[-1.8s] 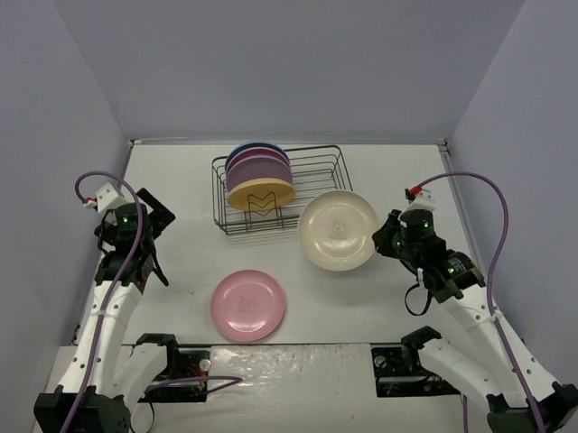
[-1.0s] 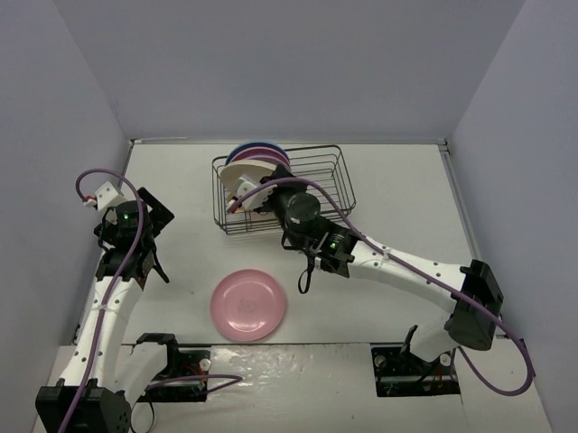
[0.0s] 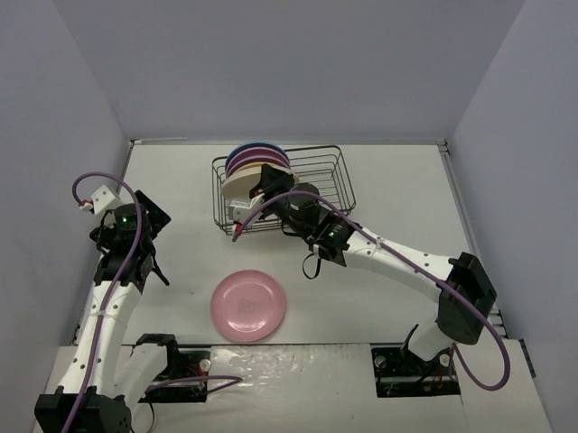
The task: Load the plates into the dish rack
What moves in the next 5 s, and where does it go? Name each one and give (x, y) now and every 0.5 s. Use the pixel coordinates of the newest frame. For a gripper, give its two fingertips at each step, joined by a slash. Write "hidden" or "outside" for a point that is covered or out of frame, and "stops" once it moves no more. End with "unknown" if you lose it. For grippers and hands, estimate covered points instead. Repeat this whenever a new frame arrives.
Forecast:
pink plate: (247, 306) (247, 306) (247, 306) (247, 306) (247, 306) (247, 306) (247, 306) (247, 306) (247, 306) (248, 295) (252, 264)
robot's left gripper: (125, 236)/(153, 211) (124, 236)/(152, 211) (126, 236)/(153, 211) (126, 236)/(153, 211) (129, 235)/(156, 211) (133, 234)/(161, 211) (153, 243)/(178, 220) (192, 307)/(218, 288) (199, 315)/(216, 305) (213, 305)/(216, 303) (217, 265)/(220, 265)
robot's right gripper: (262, 167)/(262, 165) (254, 176)/(254, 174) (252, 177)/(252, 175) (258, 176)/(258, 174) (256, 178)/(256, 176) (252, 183)/(258, 158) (260, 149)/(293, 120) (302, 163)/(341, 150) (323, 156)/(363, 149) (339, 162)/(378, 159) (365, 178)/(403, 183)

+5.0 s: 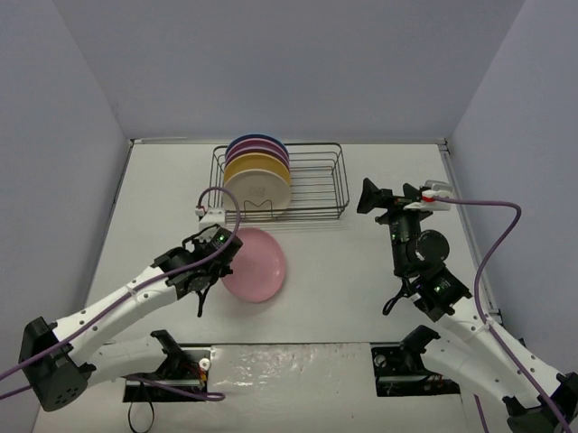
pink plate: (252, 264) (265, 206) (251, 147) (257, 161) (256, 172) (257, 190) (258, 190) (257, 190) (258, 195) stops
robot's left gripper: (218, 260)/(221, 260) (233, 189)/(235, 190) (227, 139)/(229, 140) (241, 150)/(242, 152) (241, 154)/(242, 156) (249, 170)/(250, 172) (254, 169)/(254, 171) (250, 168)/(250, 170) (252, 178)/(252, 180) (256, 175)/(257, 185) (256, 154)/(261, 184)

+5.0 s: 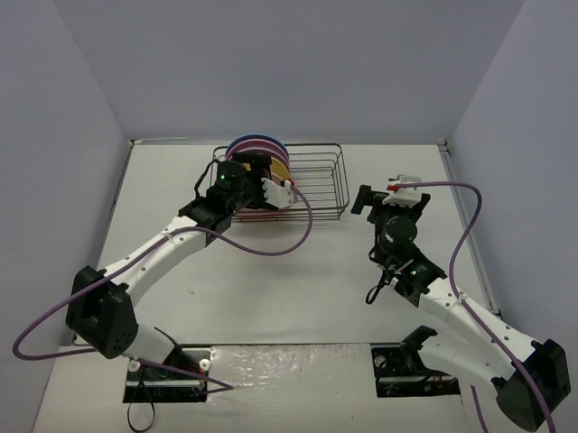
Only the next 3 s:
robot's left gripper: (256, 154)/(261, 184) (258, 156)/(263, 189) (262, 172)/(264, 193) (264, 165)/(265, 200) (267, 172)/(263, 208) (226, 108)/(258, 135) (119, 176)/(150, 157)
robot's right gripper: (364, 185)/(403, 190) (370, 183)/(409, 189) (368, 184)/(407, 190) (369, 184)/(408, 190) (370, 184)/(409, 190) (382, 182)/(419, 194) (399, 185)/(434, 203)

